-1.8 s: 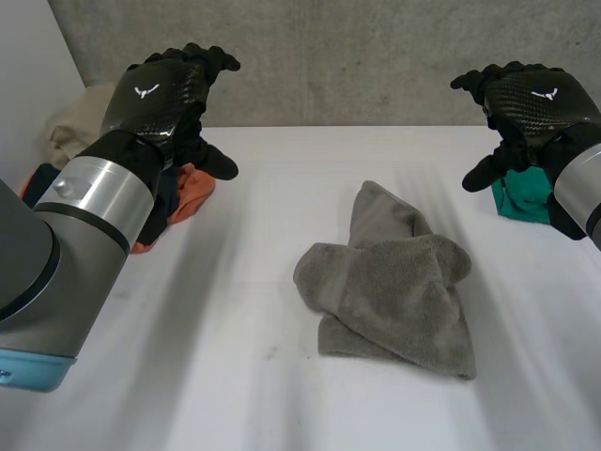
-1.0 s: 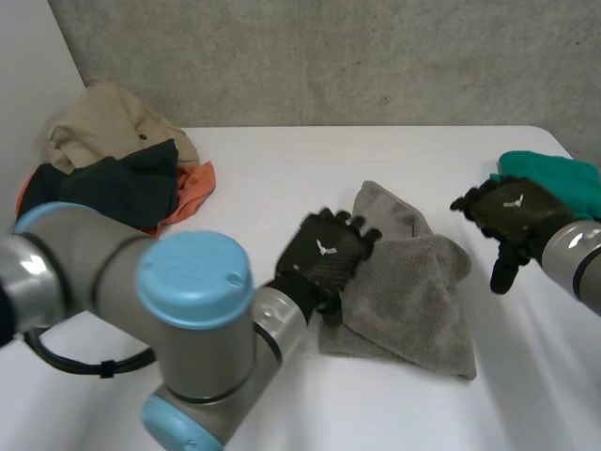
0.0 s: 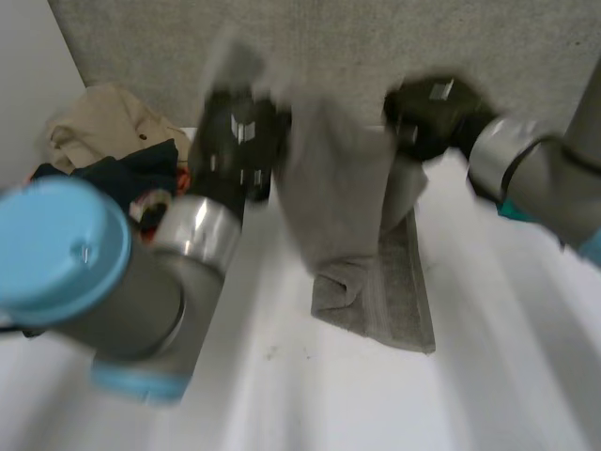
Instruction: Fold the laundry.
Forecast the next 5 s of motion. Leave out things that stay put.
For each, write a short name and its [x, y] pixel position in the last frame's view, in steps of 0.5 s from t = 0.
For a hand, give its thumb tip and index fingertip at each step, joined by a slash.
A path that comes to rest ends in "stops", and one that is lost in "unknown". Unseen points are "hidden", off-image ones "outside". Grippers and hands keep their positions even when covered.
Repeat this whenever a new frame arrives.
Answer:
gray towel: [343, 202] [345, 257] [343, 293] [318, 255] [298, 234] [288, 241] [301, 254] [324, 261] [360, 221] [359, 208] [344, 240]
left robot hand: [280, 150]/[287, 115] [274, 252]/[294, 204] [264, 316]/[290, 260] [235, 228]/[249, 182] [208, 166]/[215, 124] [185, 164]/[190, 127] [181, 196]/[185, 162] [190, 231]/[192, 197] [201, 150]/[207, 120] [218, 172]/[225, 142] [217, 270]/[234, 212]
right robot hand: [399, 146]/[389, 120] [380, 220]/[363, 195] [372, 282]/[349, 252] [412, 297]/[385, 232] [419, 273]/[401, 231] [427, 306]/[404, 245] [458, 308]/[431, 238] [494, 255]/[473, 216] [491, 159]/[477, 137] [471, 156]/[460, 136] [465, 224]/[452, 201]

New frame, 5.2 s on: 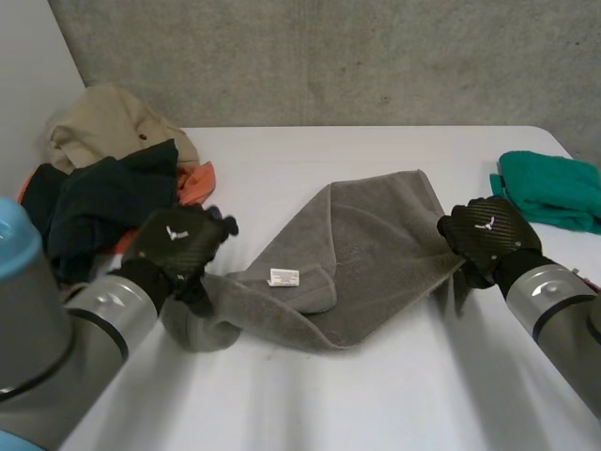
gray towel: [338, 266] [338, 267] [338, 258] [366, 259] [361, 251] [356, 242] [353, 239] [360, 262] [367, 284] [367, 281] [366, 271]
left robot hand: [207, 313]/[235, 229] [206, 304]/[227, 256] [188, 272]/[198, 242] [172, 203]/[178, 183] [179, 214]/[182, 193] [185, 226]/[185, 203] [191, 236]/[189, 212] [192, 241]/[196, 218] [192, 245]/[202, 223] [205, 257]/[223, 211] [221, 272]/[246, 196]
right robot hand: [466, 270]/[449, 242] [477, 256]/[462, 234] [496, 241]/[482, 220] [560, 221]/[533, 202] [538, 247]/[514, 220] [515, 272]/[495, 239] [502, 291]/[483, 252] [521, 280]/[499, 246] [541, 270]/[515, 240] [545, 283]/[518, 242] [545, 302]/[517, 246]

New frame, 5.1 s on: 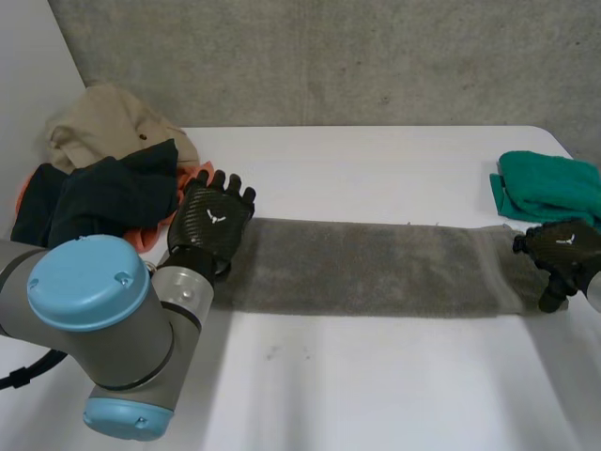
gray towel: [366, 269] [405, 277] [362, 277] [349, 278] [333, 284] [320, 289] [318, 291] [315, 290] [311, 287] [307, 285] [305, 279]
left robot hand: [224, 274]/[251, 193] [215, 269]/[244, 177] [211, 270]/[236, 174] [225, 263]/[253, 165] [231, 251]/[255, 149] [240, 254]/[260, 151] [260, 319]/[276, 229] [276, 333]/[296, 244] [289, 311]/[318, 218] [302, 290]/[340, 191] [303, 277]/[346, 177]
right robot hand: [546, 306]/[516, 247] outside [280, 288]/[256, 259] [427, 324]/[380, 253] [387, 302]/[336, 225] [355, 289]/[303, 208] [354, 314]/[317, 240] [351, 327]/[319, 253] [347, 331]/[315, 254] [342, 335]/[311, 254] [337, 324]/[308, 252]

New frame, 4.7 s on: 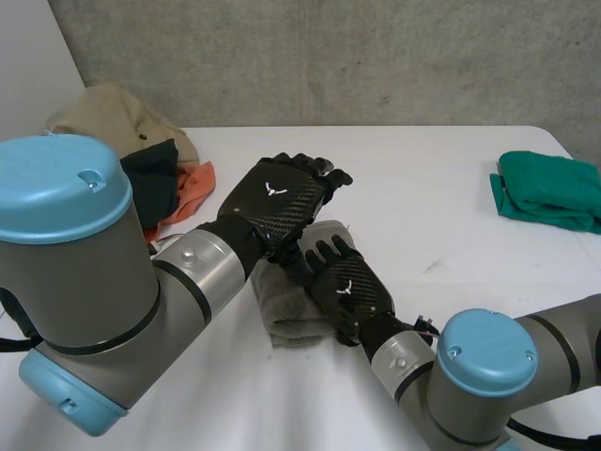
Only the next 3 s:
gray towel: [305, 284] [304, 276] [303, 268] [304, 266] [305, 265] [322, 215] [483, 126]
left robot hand: [307, 281]/[349, 180] [301, 275]/[343, 174] [294, 269]/[337, 168] [292, 270]/[335, 169] [291, 272]/[334, 173] [289, 266]/[333, 165] [291, 266]/[334, 164]
right robot hand: [340, 336]/[309, 255] [336, 315]/[308, 251] [331, 294]/[307, 247] [337, 294]/[312, 250] [346, 300]/[318, 255] [356, 219]/[333, 187] [518, 133]/[511, 99]

